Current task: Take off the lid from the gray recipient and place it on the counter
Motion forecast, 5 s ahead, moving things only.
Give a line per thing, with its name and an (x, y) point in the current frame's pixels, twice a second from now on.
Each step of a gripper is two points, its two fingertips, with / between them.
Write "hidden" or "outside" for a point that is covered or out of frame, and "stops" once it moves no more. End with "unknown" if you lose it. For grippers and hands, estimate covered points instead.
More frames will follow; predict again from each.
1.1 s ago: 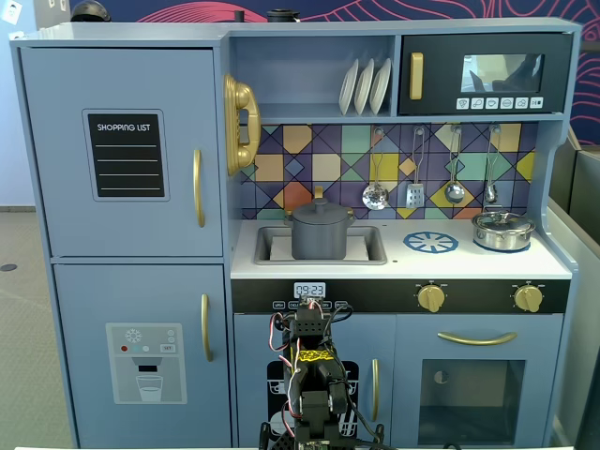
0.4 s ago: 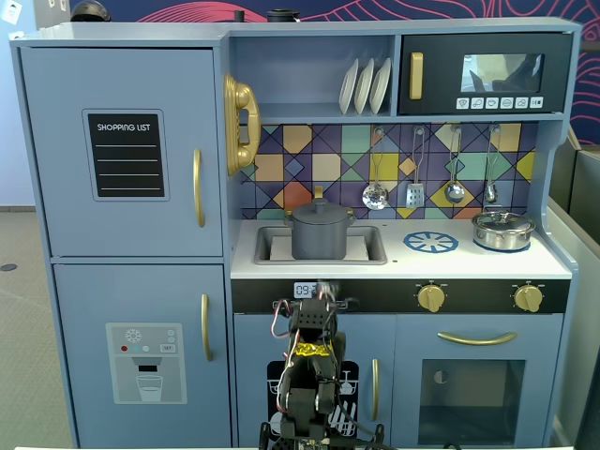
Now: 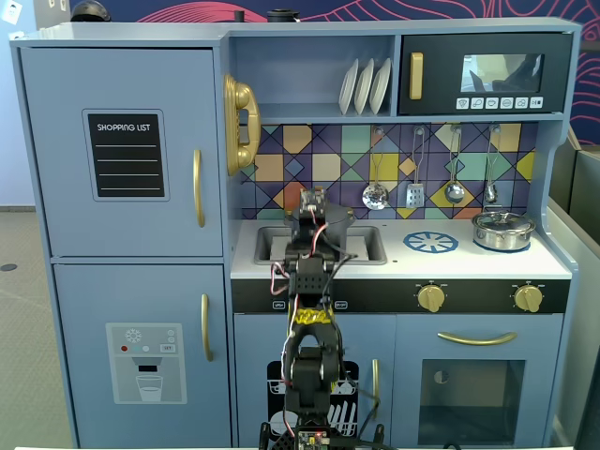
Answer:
gray pot lid: (320, 211) (320, 211) (320, 211) (320, 211) (320, 211) (342, 195) (397, 220) (407, 232) (416, 244) (424, 253) (424, 253)
black robot gripper: (321, 242)/(308, 242) (330, 216)/(310, 217) (333, 206)/(313, 208) (331, 203)/(313, 205) (325, 202)/(314, 202) (346, 186)/(335, 187) (404, 212)/(394, 215) (414, 223)/(403, 226) (424, 235)/(412, 238) (427, 240)/(413, 244) (392, 237)/(373, 242)

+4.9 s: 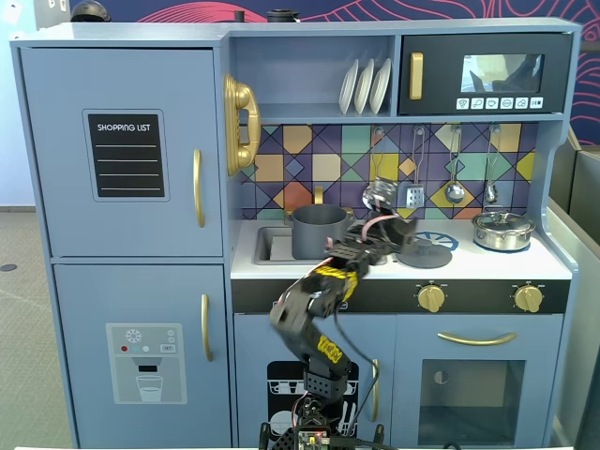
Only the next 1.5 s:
black robot gripper: (409, 223)/(387, 230) (327, 292)/(316, 292) (319, 335)/(310, 335) (320, 341)/(312, 341)

